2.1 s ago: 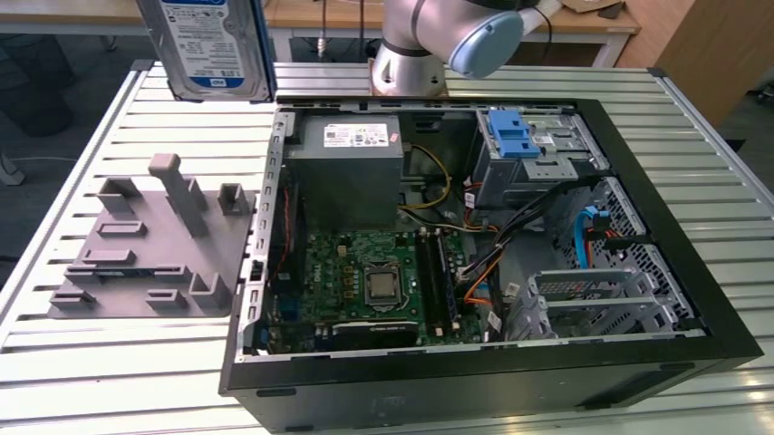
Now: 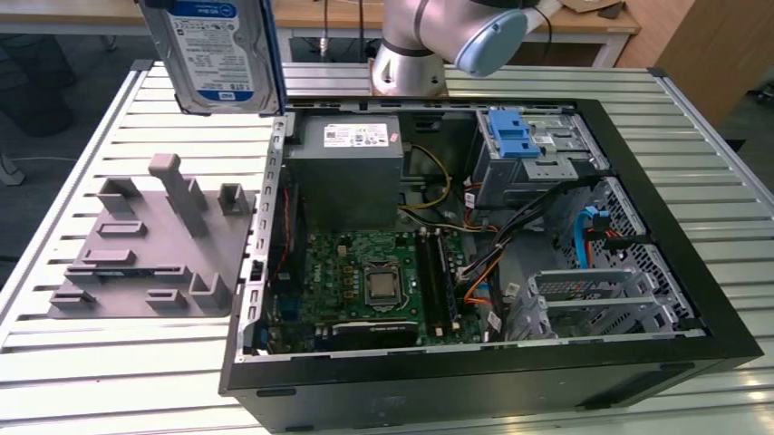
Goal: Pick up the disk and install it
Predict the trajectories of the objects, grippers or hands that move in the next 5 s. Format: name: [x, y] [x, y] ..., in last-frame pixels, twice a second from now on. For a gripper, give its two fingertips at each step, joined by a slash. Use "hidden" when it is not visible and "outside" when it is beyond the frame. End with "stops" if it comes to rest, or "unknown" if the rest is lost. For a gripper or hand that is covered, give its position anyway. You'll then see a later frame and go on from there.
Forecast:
hard disk in blue caddy: [214, 45] [230, 47] [247, 50] [263, 52] [282, 54] [292, 58] [299, 64] [308, 68] [321, 71] [336, 74] [347, 77]
black Robotiq gripper: [161, 5]/[164, 0] [180, 8]/[183, 2] [199, 11]/[201, 5] [217, 14]/[220, 7] [238, 17]/[241, 10] [250, 21]/[253, 13] [255, 28]/[258, 19] [266, 34]/[268, 25] [280, 38]/[282, 29] [296, 40]/[298, 31] [307, 45]/[308, 36]

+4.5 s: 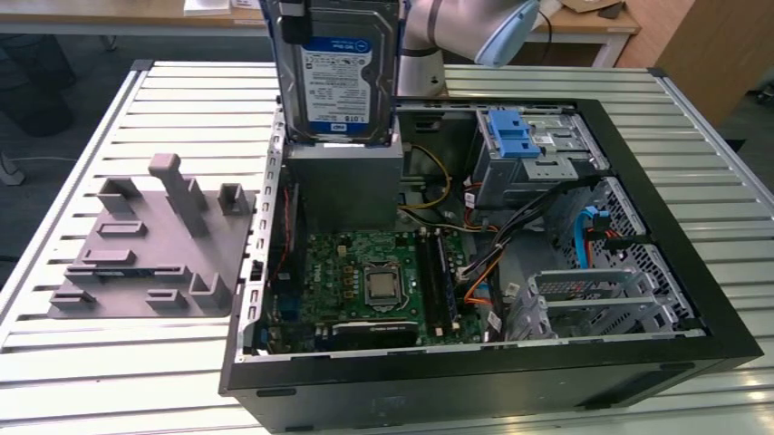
hard disk in blue caddy: [336, 74] [347, 77] [357, 80] [367, 83] [377, 86] [388, 88] [399, 90] [410, 93] [421, 94] [433, 94] [441, 95]
black Robotiq gripper: [296, 40]/[298, 31] [307, 45]/[308, 36] [318, 50]/[319, 40] [329, 54]/[330, 45] [340, 59]/[341, 50] [352, 62]/[353, 53] [364, 65]/[364, 56] [376, 68]/[376, 59] [388, 70]/[388, 60] [402, 71]/[402, 62] [410, 72]/[410, 63]

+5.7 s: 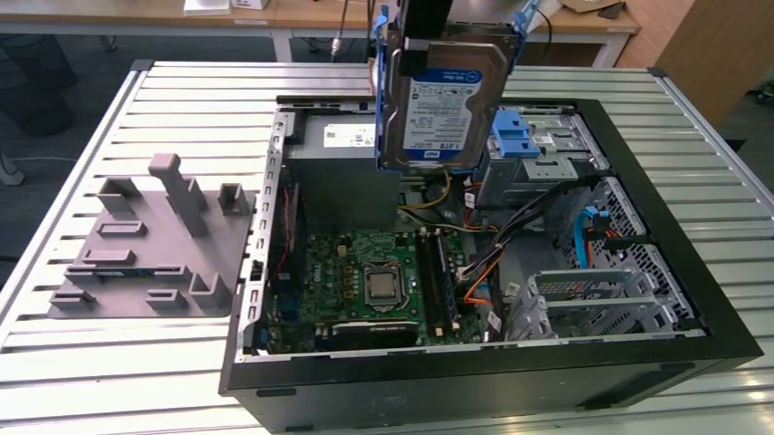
hard disk in blue caddy: [444, 95] [444, 97] [446, 99] [446, 101] [447, 105] [448, 108] [449, 111] stops
black Robotiq gripper: [412, 73]/[412, 63] [412, 74]/[412, 65] [413, 77]/[413, 67] [414, 80]/[414, 70] [414, 84]/[414, 74] [415, 87]/[415, 78] [416, 91]/[416, 81] stops

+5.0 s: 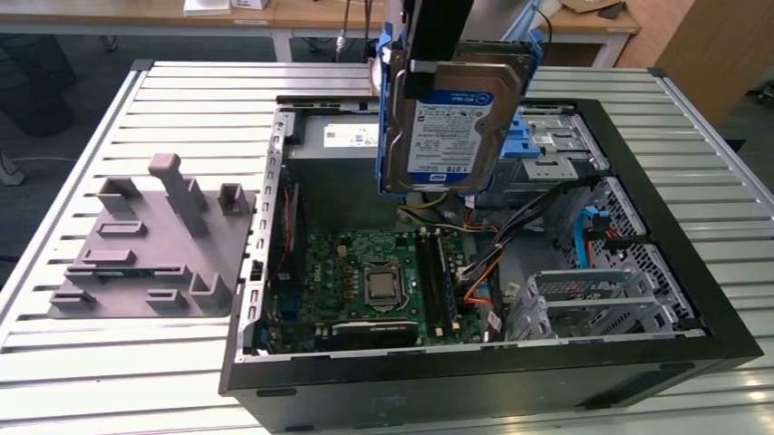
hard disk in blue caddy: [452, 115] [454, 120] [455, 125] [457, 131] [457, 132] [458, 134] [460, 142] [462, 149] [464, 155] [467, 161] [469, 168]
black Robotiq gripper: [418, 94]/[418, 85] [419, 100]/[419, 91] [420, 106]/[420, 97] [422, 112]/[422, 103] [422, 115]/[422, 105] [422, 118]/[422, 108] [424, 125]/[424, 115] [425, 133]/[425, 123] [427, 140]/[426, 130] [429, 148]/[428, 137] [431, 156]/[430, 145]

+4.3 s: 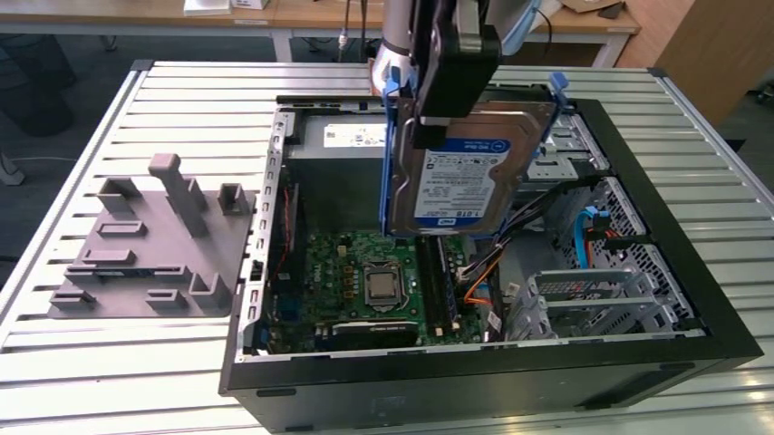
hard disk in blue caddy: [466, 158] [468, 165] [472, 172] [483, 176] [492, 179] [493, 180] [495, 182] [497, 185] [498, 187] [506, 188] [515, 190]
black Robotiq gripper: [428, 145]/[427, 134] [430, 153]/[429, 142] [433, 161]/[432, 150] [445, 166]/[443, 155] [454, 169]/[453, 158] [457, 170]/[456, 159] [458, 173]/[457, 162] [459, 177]/[458, 166] [460, 180]/[458, 169] [467, 180]/[465, 169] [477, 181]/[475, 171]

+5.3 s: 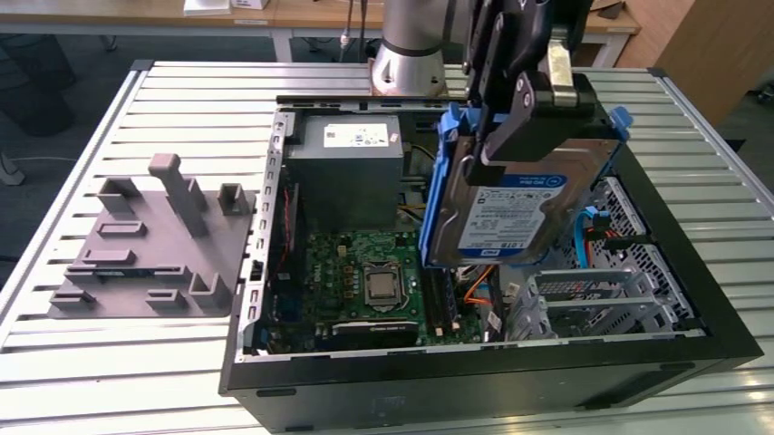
hard disk in blue caddy: [520, 191] [526, 196] [530, 198] [538, 199] [547, 201] [557, 206] [567, 211] [573, 212] [574, 213] [588, 215] [601, 215]
black Robotiq gripper: [484, 182]/[481, 172] [488, 189]/[486, 178] [493, 192]/[490, 181] [502, 193]/[499, 182] [512, 194]/[510, 184] [522, 200]/[519, 189] [533, 206]/[529, 195] [539, 208]/[536, 197] [540, 209]/[537, 198] [555, 210]/[551, 199] [570, 210]/[565, 199]

